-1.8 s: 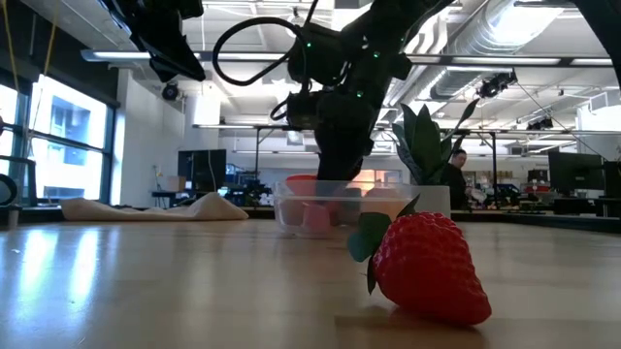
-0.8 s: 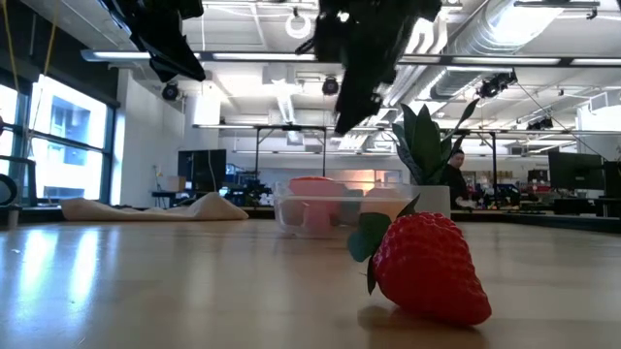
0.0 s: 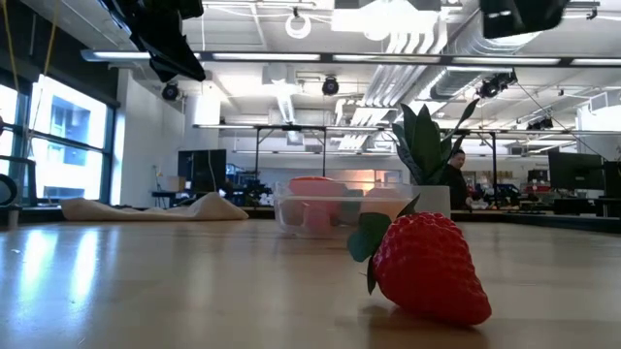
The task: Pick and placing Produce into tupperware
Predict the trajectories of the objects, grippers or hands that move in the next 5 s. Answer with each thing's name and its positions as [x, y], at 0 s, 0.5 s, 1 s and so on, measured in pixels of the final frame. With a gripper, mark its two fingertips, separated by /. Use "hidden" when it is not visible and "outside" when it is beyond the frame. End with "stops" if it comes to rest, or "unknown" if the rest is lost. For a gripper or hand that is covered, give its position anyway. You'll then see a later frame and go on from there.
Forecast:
red strawberry: [427, 267] [427, 267] [427, 267] [427, 267] [427, 267] [430, 267] [436, 266] [445, 264] [451, 261] [454, 258] [454, 256]
robot's right gripper: outside/[532, 30] [535, 35]/[554, 86] [463, 11]/[501, 96] [432, 183]/[488, 236] [417, 222]/[474, 269] [387, 230]/[442, 274] [392, 250]/[446, 291] [409, 263]/[454, 294] [408, 269]/[442, 289] [417, 275]/[449, 289] [433, 282]/[456, 291]

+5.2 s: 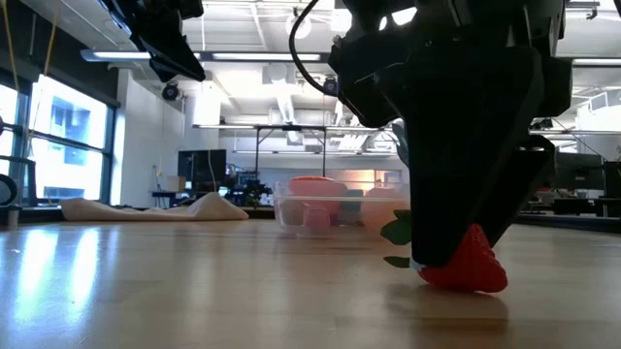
red strawberry: [453, 255] [410, 114] [364, 56] [343, 101] [341, 167] [342, 181] [343, 196] [334, 205] stops
round pinkish-red produce: [314, 199] [314, 199] [314, 199] [314, 199] [314, 199] [314, 199] [314, 199] [310, 209] stops
robot's right gripper: [435, 282]/[456, 291] [405, 203]/[423, 226] [347, 28]/[357, 40] [334, 125]/[344, 129] [337, 186]/[347, 190] [335, 190]/[346, 194] [334, 190]/[348, 194] [349, 123]/[360, 133] outside outside outside

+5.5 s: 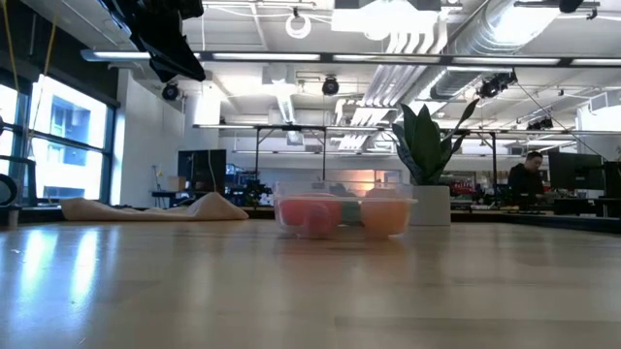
robot's left gripper: [204, 78]/[204, 75] [204, 78]/[204, 75] [204, 78]/[204, 75] [204, 78]/[203, 75] [204, 78]/[204, 75] [208, 76]/[207, 72] [218, 61]/[218, 56] outside outside outside [166, 30]/[163, 24]
robot's right gripper: outside outside [510, 7]/[510, 7] [490, 68]/[490, 68] [491, 86]/[491, 86] stops

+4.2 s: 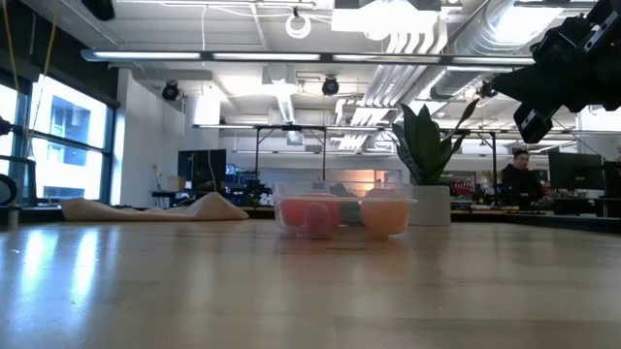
robot's left gripper: outside outside [169, 50]/[167, 44] [162, 123]/[161, 119] stops

